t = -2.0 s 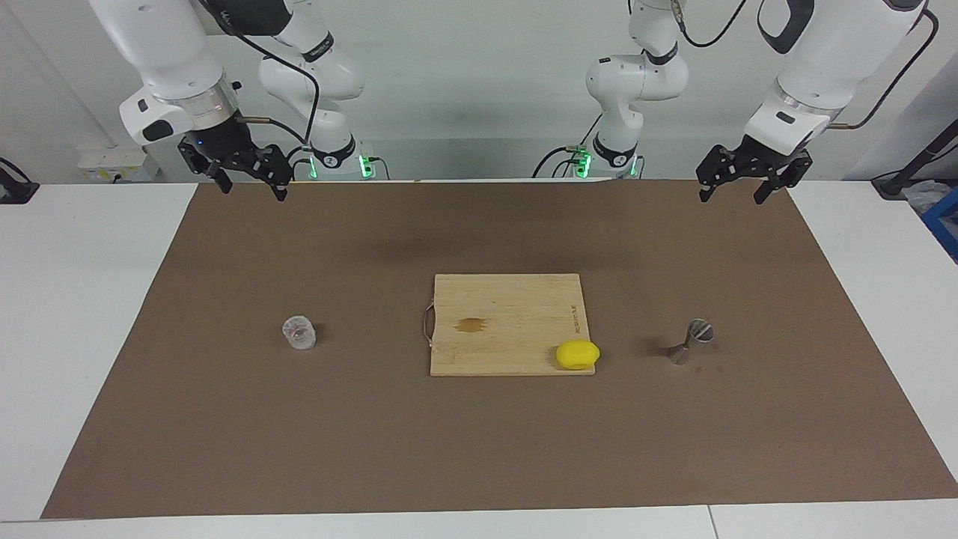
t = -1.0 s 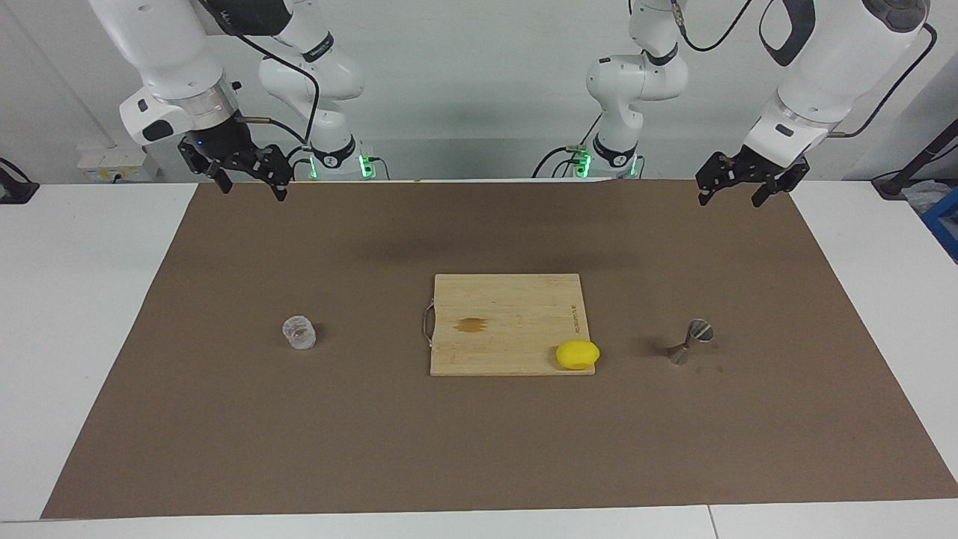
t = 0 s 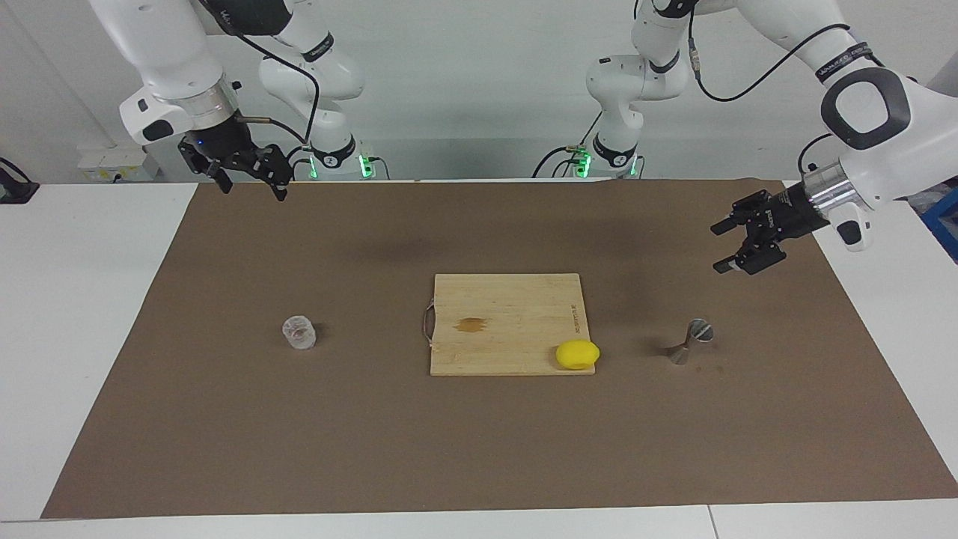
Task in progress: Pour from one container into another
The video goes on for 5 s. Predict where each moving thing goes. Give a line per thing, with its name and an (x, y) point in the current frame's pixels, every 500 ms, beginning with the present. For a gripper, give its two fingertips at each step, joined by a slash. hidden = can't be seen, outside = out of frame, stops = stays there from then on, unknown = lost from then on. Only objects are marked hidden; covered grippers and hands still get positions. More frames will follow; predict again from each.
metal jigger: (692, 341) (692, 341) (692, 341) (692, 341) (692, 341) (692, 341) (692, 341) (692, 341) (692, 342) (689, 341) (649, 319)
robot's left gripper: (718, 261)/(719, 229) (747, 298)/(719, 257) (772, 320)/(735, 279) (788, 337)/(748, 299) (747, 335)/(715, 297) (729, 337)/(700, 299) (724, 348)/(694, 312) (714, 352)/(685, 316) (703, 346)/(687, 327) (707, 345)/(691, 325) (673, 322)/(658, 300)

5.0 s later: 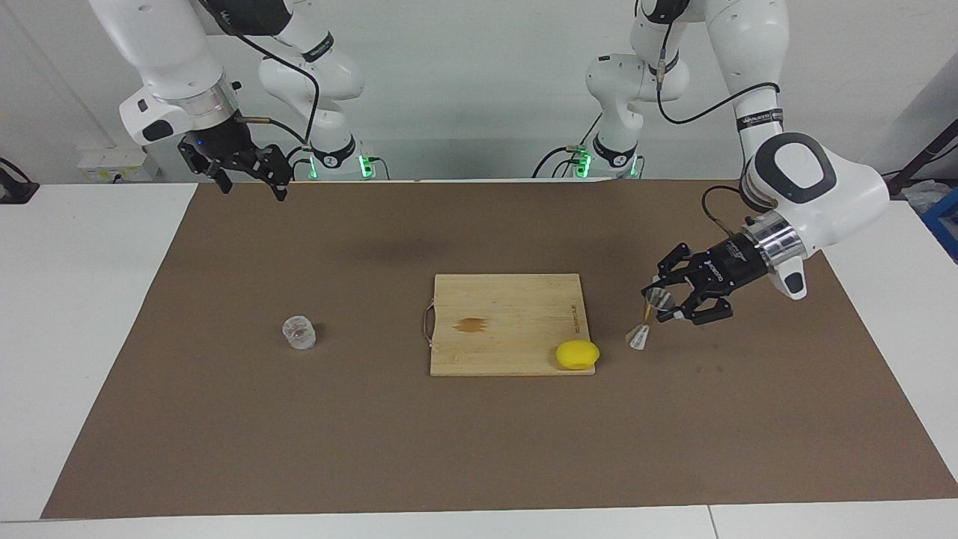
metal jigger: (648, 319) (574, 319) (493, 326) (470, 319) stops
robot's left gripper: (671, 322)/(657, 300) (579, 323)/(567, 301) (502, 332)/(487, 313) (473, 328)/(462, 307) (473, 330)/(461, 309) (478, 333)/(461, 301) (499, 308)/(489, 266) (603, 309)/(591, 272) (711, 302)/(696, 270) (756, 283)/(761, 257) (711, 246)/(751, 237)
robot's right gripper: (230, 189)/(281, 196) (230, 189)/(281, 196) (230, 189)/(281, 196) (230, 189)/(281, 196) (230, 189)/(281, 196) (230, 189)/(281, 196) (226, 189)/(277, 197) (223, 193)/(270, 205) (224, 238)/(250, 260) (247, 283)/(249, 319) (262, 313)/(252, 354)

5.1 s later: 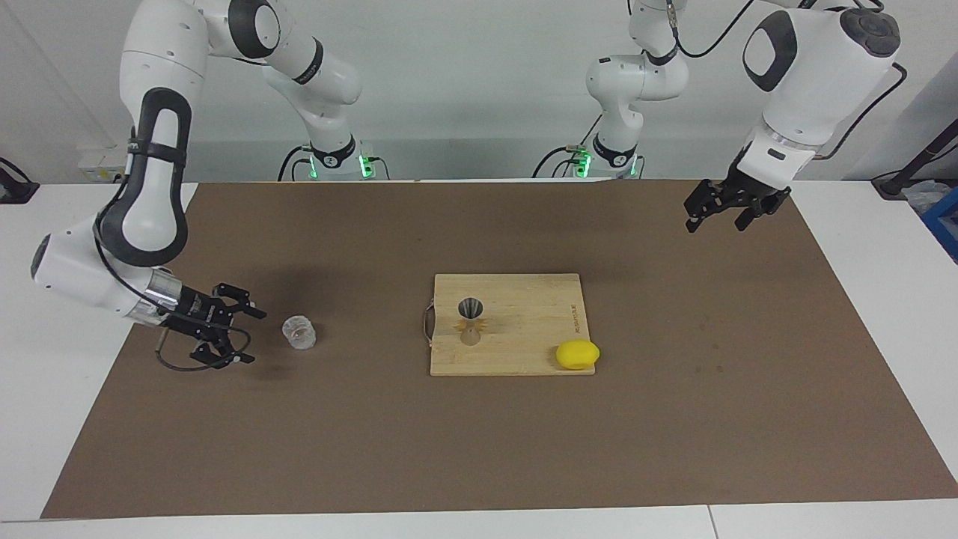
small clear glass: (299, 332) (299, 332) (299, 332) (301, 332) (325, 329) (364, 326) (413, 323) (443, 318) (443, 312) stops
robot's left gripper: (698, 233)/(741, 229) (705, 199)/(753, 200) (700, 193)/(749, 195) stops
robot's right gripper: (263, 318)/(252, 358) (292, 315)/(284, 353) (304, 315)/(294, 352) (307, 325)/(301, 345) (323, 323)/(317, 344) (382, 321)/(375, 343) (430, 321)/(426, 343) (441, 314)/(440, 335) (438, 308)/(441, 329) stops

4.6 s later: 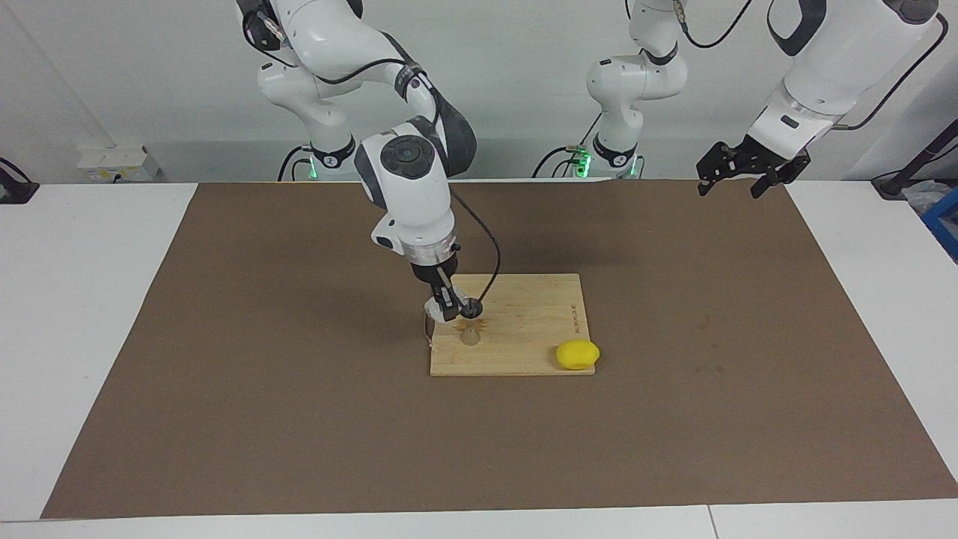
small clear glass: (442, 308) (437, 311) (439, 311) (444, 310) (442, 311) (414, 319) (365, 320) (314, 319) (284, 319) stops
robot's right gripper: (441, 299)/(449, 318) (434, 305)/(443, 324) (440, 304)/(450, 322) (442, 303)/(451, 322) (438, 305)/(444, 325) (412, 315)/(414, 337) (346, 320)/(344, 341) (301, 314)/(298, 334) (285, 306)/(279, 337) (257, 290)/(263, 320) (269, 287)/(302, 303)

